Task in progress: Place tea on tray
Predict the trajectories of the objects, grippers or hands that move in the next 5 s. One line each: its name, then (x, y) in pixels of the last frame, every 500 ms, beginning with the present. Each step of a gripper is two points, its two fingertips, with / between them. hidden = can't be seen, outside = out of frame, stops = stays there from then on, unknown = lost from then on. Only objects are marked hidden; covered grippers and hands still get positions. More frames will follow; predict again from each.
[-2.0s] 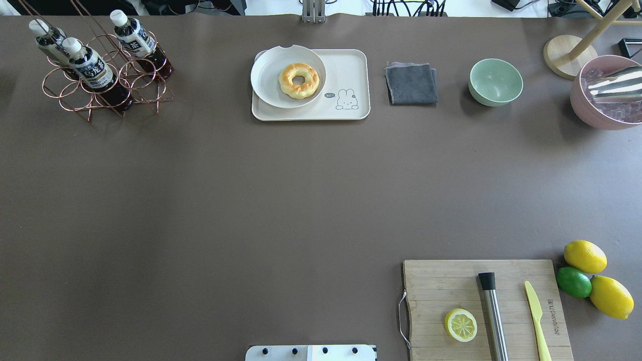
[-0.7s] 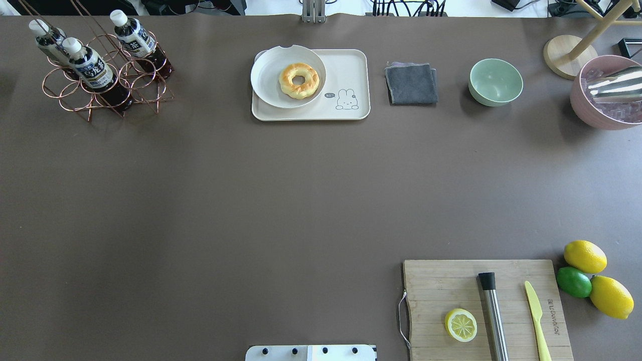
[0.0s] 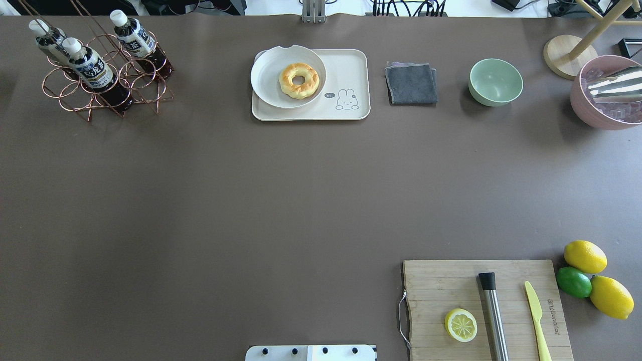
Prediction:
robot's left gripper: outside outside outside outside outside outside outside outside outside/(35, 84) (29, 74)/(72, 77) (47, 53)/(89, 57)

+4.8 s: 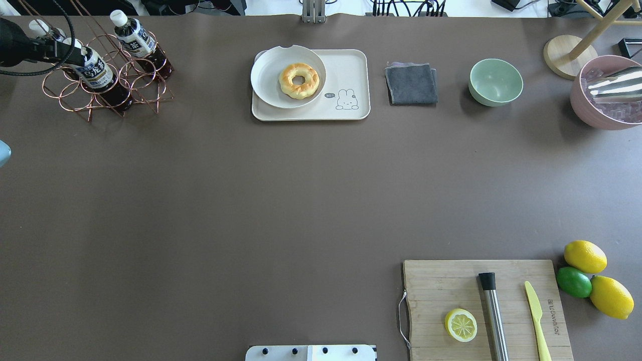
tea bottle with white cap: (99, 77) (99, 77) (99, 77) (99, 77) (99, 77) (99, 77) (98, 75) (84, 62) (65, 49) (50, 47) (102, 74)
robot's left gripper: (41, 57)/(84, 61) (54, 51)/(92, 55) (62, 45)/(94, 49) (60, 41)/(89, 45) (64, 42)/(83, 45) (66, 43)/(85, 46) (70, 43)/(85, 45) (56, 26)/(71, 27) outside outside (53, 25)/(72, 26)

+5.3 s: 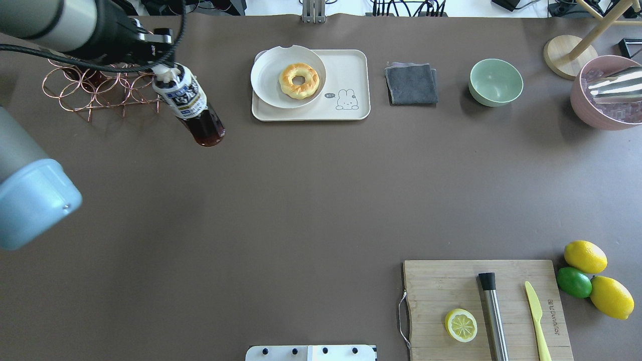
tea bottle with white cap: (190, 105) (278, 132) (315, 149) (319, 161) (322, 171) stops
robot's left gripper: (152, 61)/(171, 60) (256, 94)/(275, 94) (304, 119)/(322, 119) (312, 133)/(329, 135) (315, 145)/(332, 146) (313, 148)/(330, 150) (298, 147)/(336, 151) (288, 130)/(337, 133) (202, 81)/(251, 90) (96, 64)/(148, 69) outside/(42, 90)
robot's right gripper: outside outside outside outside outside outside outside outside outside outside (530, 50)/(576, 56)

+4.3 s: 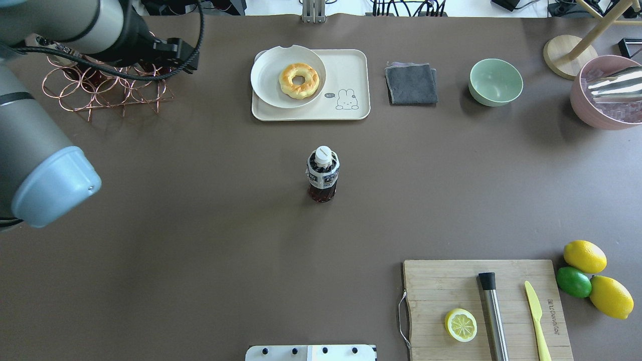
robot's left gripper: (147, 61)/(197, 69) (35, 78)/(88, 82) outside outside outside outside outside outside stops
robot's right gripper: outside (581, 47)/(626, 51) (492, 65)/(539, 72) (447, 96)/(496, 103) (423, 107)/(471, 112) (397, 119)/(445, 124) (352, 130)/(402, 135) (320, 145)/(371, 149) (314, 157)/(362, 159) (305, 160)/(351, 161) (306, 156)/(346, 157)

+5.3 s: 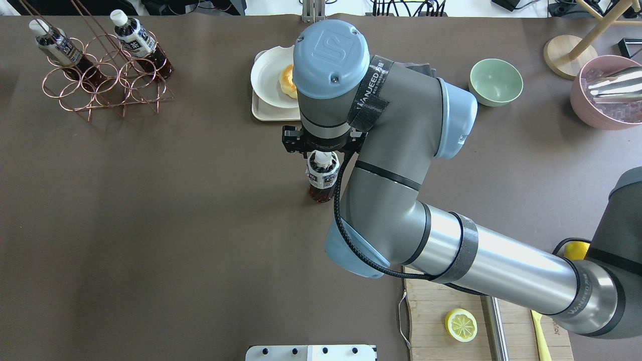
tea bottle with white cap: (322, 174) (322, 174) (329, 150) (336, 124) (344, 86) (351, 57) (354, 46) (350, 50) (352, 52) stops
robot's right gripper: (307, 155)/(343, 155) (311, 155)/(335, 155) (313, 142)/(329, 142) (322, 104)/(339, 106) (342, 59)/(358, 59) (345, 23)/(360, 24) (353, 18)/(367, 19) (348, 25)/(362, 26) (345, 27)/(359, 28) (352, 28)/(366, 29) (349, 28)/(374, 30)

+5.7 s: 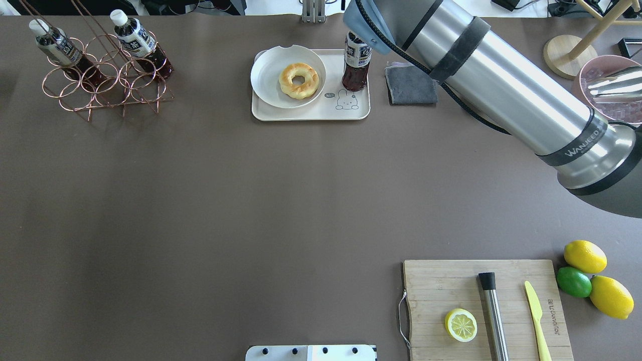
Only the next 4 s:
robot's right gripper: (344, 9)/(388, 12) (456, 37)/(505, 32) (618, 64)/outside outside outside outside outside stops

